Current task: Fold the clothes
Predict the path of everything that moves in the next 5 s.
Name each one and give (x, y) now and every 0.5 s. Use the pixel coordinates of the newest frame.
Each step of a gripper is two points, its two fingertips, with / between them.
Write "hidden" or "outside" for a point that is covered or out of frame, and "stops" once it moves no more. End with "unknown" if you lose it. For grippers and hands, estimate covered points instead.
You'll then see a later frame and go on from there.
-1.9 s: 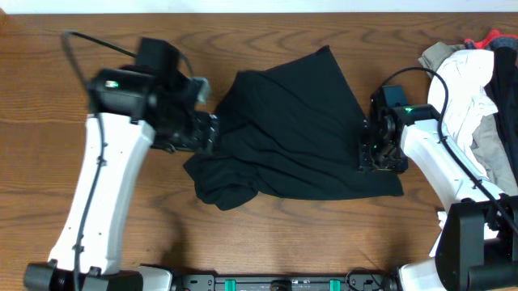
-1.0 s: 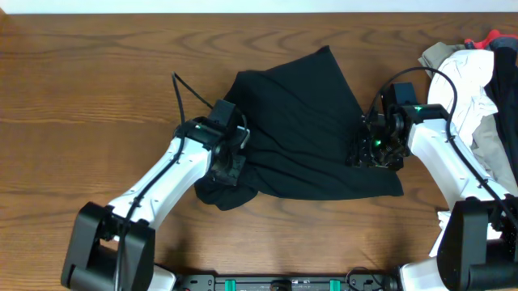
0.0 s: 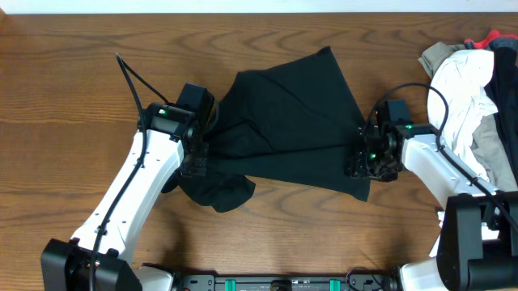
black t-shirt: (280, 134) (280, 134) (280, 139) (280, 141) (280, 141) (280, 141) (280, 141) (279, 138) (278, 136) (278, 119) (280, 82)
robot's left gripper: (181, 168)/(182, 168) (181, 167)/(182, 167) (181, 167)/(182, 167) (181, 167)/(182, 167) (181, 167)/(182, 167) (181, 167)/(182, 167) (181, 167)/(182, 167) (176, 143)/(177, 143) (136, 109)/(138, 109) (32, 148)/(34, 148) outside
robot's right gripper: (345, 171)/(364, 174) (346, 176)/(362, 181) (343, 194)/(364, 202) (345, 204)/(367, 211) (346, 196)/(366, 202) (348, 204)/(369, 212) (349, 211)/(350, 211) (370, 153)/(370, 153) (430, 94)/(430, 94) (481, 91)/(481, 91) outside

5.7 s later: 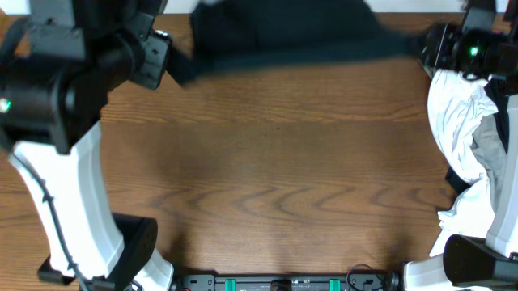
black t-shirt: (283, 29) (275, 54) (267, 79) (265, 84) (265, 84) (265, 84) (264, 85) (264, 83) (272, 97) (287, 113) (285, 124)
robot's left gripper: (137, 30)/(165, 43) (110, 34)/(153, 48) (29, 75)/(81, 65) (143, 116)/(174, 112) (187, 141)/(210, 136) (195, 148)/(199, 147) (191, 150)/(192, 150) (180, 139)/(181, 139) (175, 152)/(176, 152) (172, 169)/(177, 168) (169, 151)/(188, 147)
robot's right gripper: (407, 46)/(426, 49) (399, 69)/(425, 68) (390, 91)/(418, 92) (372, 89)/(399, 92) (347, 108)/(371, 112) (346, 117)/(369, 123) (331, 119)/(349, 124) (332, 124)/(334, 125) (379, 145)/(379, 145) (391, 164)/(405, 167) (382, 147)/(406, 151)

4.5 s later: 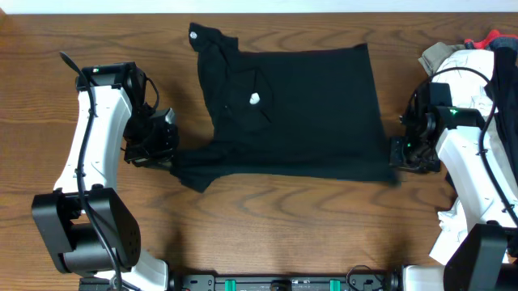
black t-shirt: (287, 113) (285, 124) (285, 124) (285, 124) (283, 125) (281, 125) (270, 125) (264, 124) stops
robot's left gripper: (172, 169)/(177, 168) (169, 151)/(188, 147) (231, 104)/(248, 113) (241, 115)/(259, 128) (246, 123)/(247, 123) (205, 115)/(206, 116) (138, 126)/(150, 124) (121, 140)/(142, 134) (104, 148)/(130, 138) (160, 188)/(183, 175) (184, 198)/(184, 197)
robot's right gripper: (391, 164)/(405, 167) (382, 147)/(406, 151) (346, 134)/(359, 136) (343, 142)/(351, 145) (343, 143)/(351, 145) (347, 147)/(354, 149) (350, 149)/(358, 151) (346, 148)/(361, 151) (365, 125)/(390, 130) (365, 137)/(391, 143) (367, 142)/(392, 147)

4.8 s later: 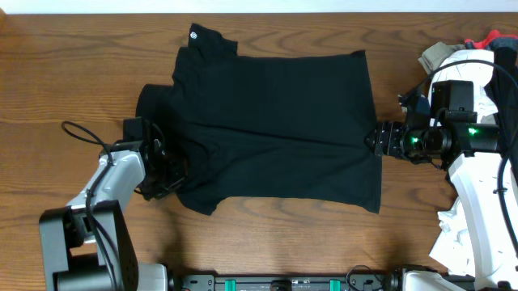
black t-shirt: (264, 124) (259, 131) (257, 134) (257, 134) (259, 136) (261, 139) (261, 139) (261, 139) (261, 138) (267, 139) (272, 140)
robot's left gripper: (175, 188)/(182, 184) (178, 209)/(179, 208) (167, 237)/(177, 226) (159, 218)/(175, 201) (160, 225)/(177, 210) (158, 214)/(176, 200) (160, 170)/(174, 162) (170, 181)/(175, 178) (154, 205)/(157, 203) (149, 203)/(153, 200) (170, 166)/(178, 162)
robot's right gripper: (366, 139)/(391, 144) (369, 143)/(392, 148) (361, 162)/(382, 168) (362, 183)/(384, 190) (382, 209)/(382, 209) (387, 194)/(402, 199) (369, 135)/(375, 137) (356, 126)/(356, 126) (354, 126)/(354, 126) (369, 130)/(373, 131) (349, 109)/(355, 110)

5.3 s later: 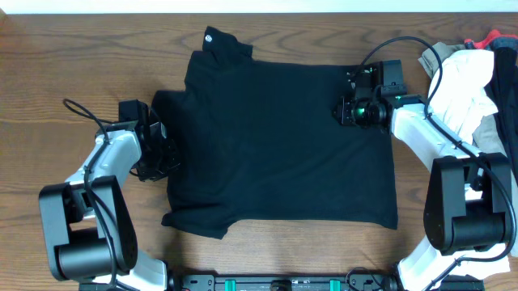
black t-shirt: (272, 140) (272, 140) (271, 140) (270, 141) (269, 142) (265, 139) (257, 132) (252, 128) (254, 126) (268, 120) (287, 120)
robot's left gripper: (172, 171)/(181, 168) (169, 174)/(170, 174) (160, 183)/(160, 182) (149, 194)/(153, 191) (146, 115)/(155, 111) (188, 106)/(193, 106) (179, 89)/(182, 89) (164, 86)/(179, 82) (140, 71)/(161, 66) (133, 82)/(157, 77) (133, 122)/(157, 116)
robot's right gripper: (333, 112)/(339, 112) (339, 110)/(347, 111) (349, 118)/(353, 119) (353, 120)/(364, 122) (350, 104)/(361, 105) (337, 117)/(348, 118) (336, 119)/(346, 120) (346, 111)/(354, 112) (352, 105)/(353, 105) (373, 88)/(385, 93) (377, 96)/(400, 105)

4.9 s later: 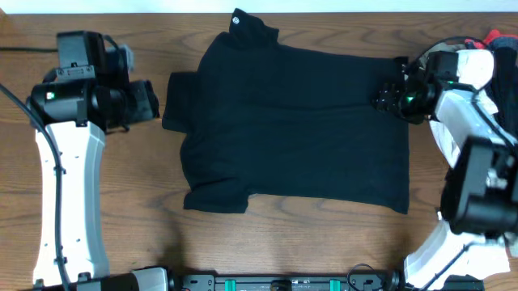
black t-shirt: (287, 120) (287, 120) (287, 120) (287, 120) (287, 120) (287, 120) (287, 122) (287, 126) (287, 121) (288, 111) (288, 106)
robot's left gripper: (133, 110)/(157, 104) (147, 167)/(169, 157) (175, 207)/(195, 195) (190, 206)/(191, 206) (178, 194)/(179, 194) (178, 193)/(178, 192) (180, 195)/(180, 195) (180, 200)/(180, 200) (171, 162)/(171, 162) (169, 140)/(170, 140) (172, 119)/(173, 118)
robot's right gripper: (372, 100)/(394, 109) (385, 115)/(412, 125) (384, 133)/(412, 144) (384, 138)/(412, 149) (371, 183)/(396, 195) (369, 201)/(389, 217) (383, 208)/(383, 208) (383, 211)/(383, 211) (383, 175)/(383, 175) (377, 157)/(377, 157) (378, 142)/(378, 142)

